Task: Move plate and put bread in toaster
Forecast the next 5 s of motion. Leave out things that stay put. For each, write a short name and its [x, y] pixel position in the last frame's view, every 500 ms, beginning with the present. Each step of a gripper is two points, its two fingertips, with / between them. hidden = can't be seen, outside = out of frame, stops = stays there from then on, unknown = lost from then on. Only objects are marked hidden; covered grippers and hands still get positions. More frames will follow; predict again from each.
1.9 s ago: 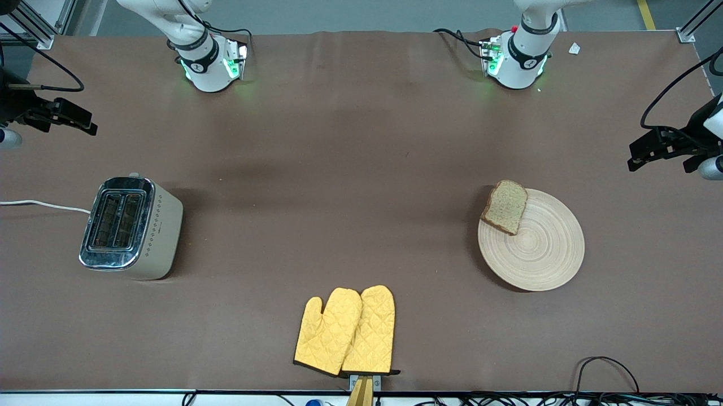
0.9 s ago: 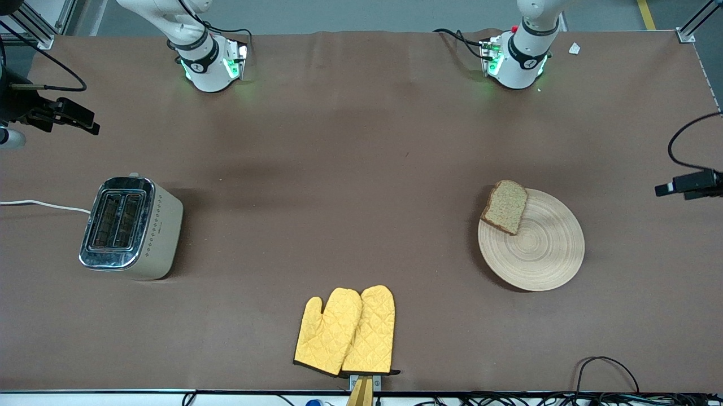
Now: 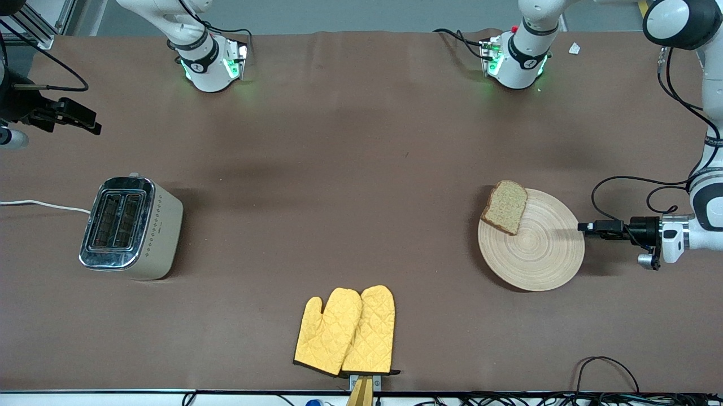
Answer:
round wooden plate: [531, 240] [528, 240] [522, 241] [462, 255] [348, 267] [322, 257] [296, 246] [284, 241] stops
slice of bread: [505, 208] [502, 208] [495, 208] [436, 219] [321, 233] [299, 225] [276, 216] [265, 212] stops
robot's left gripper: [579, 228]/[586, 233] [573, 230]/[577, 234] [573, 234]/[573, 235] [518, 251]/[518, 252] [383, 251]/[385, 252] [323, 220]/[325, 221] [325, 229]/[333, 230] [384, 255]/[399, 258] [487, 252]/[506, 262] [549, 229]/[588, 239] [576, 173]/[624, 178]
robot's right gripper: [55, 129]/[99, 131] [54, 128]/[97, 131] [51, 122]/[90, 129] [59, 118]/[94, 129] [76, 120]/[112, 131] [92, 133]/[126, 145] [122, 144]/[147, 166] [161, 142]/[178, 171] [226, 162]/[239, 189] [253, 173]/[263, 201] [255, 174]/[258, 204]

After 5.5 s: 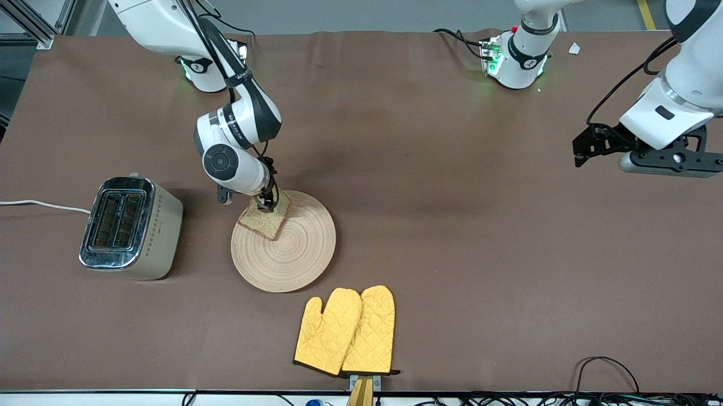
slice of bread: [265, 213] [265, 213] [264, 213] [258, 214] [252, 215] [236, 211] [198, 198] [173, 185] [151, 178] [119, 188] [103, 193]
robot's left gripper: [579, 163]/[627, 167] [609, 166]/[658, 168] stops
robot's right gripper: [273, 174]/[273, 202] [278, 177]/[279, 195] [277, 181]/[278, 195] [277, 189]/[277, 191] [267, 186]/[267, 187] [226, 178]/[227, 179] [200, 169]/[201, 170] [173, 163]/[174, 164] [135, 164]/[137, 164] [90, 176]/[92, 176] [90, 183]/[91, 183]

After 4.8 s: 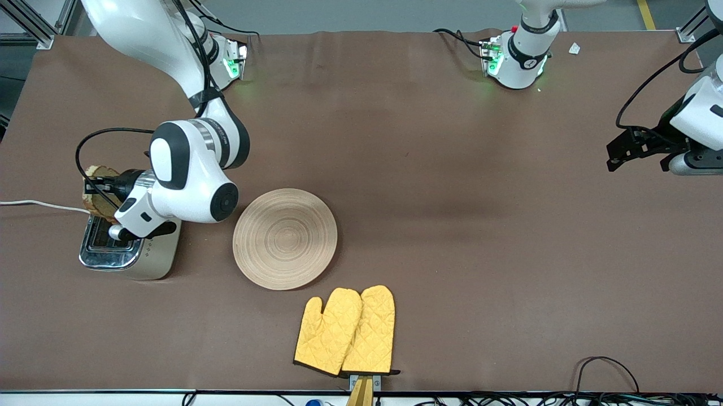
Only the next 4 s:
slice of bread: [102, 193] [98, 197] [90, 204] [99, 205] [105, 210] [120, 223] stops
robot's right gripper: [89, 181]/[90, 180] [85, 186]/[87, 186] [77, 194]/[78, 194] [86, 196]/[87, 196] [84, 197]/[93, 196] [75, 198]/[107, 197] [76, 196]/[122, 199] [59, 154]/[106, 173] [31, 112]/[74, 129]

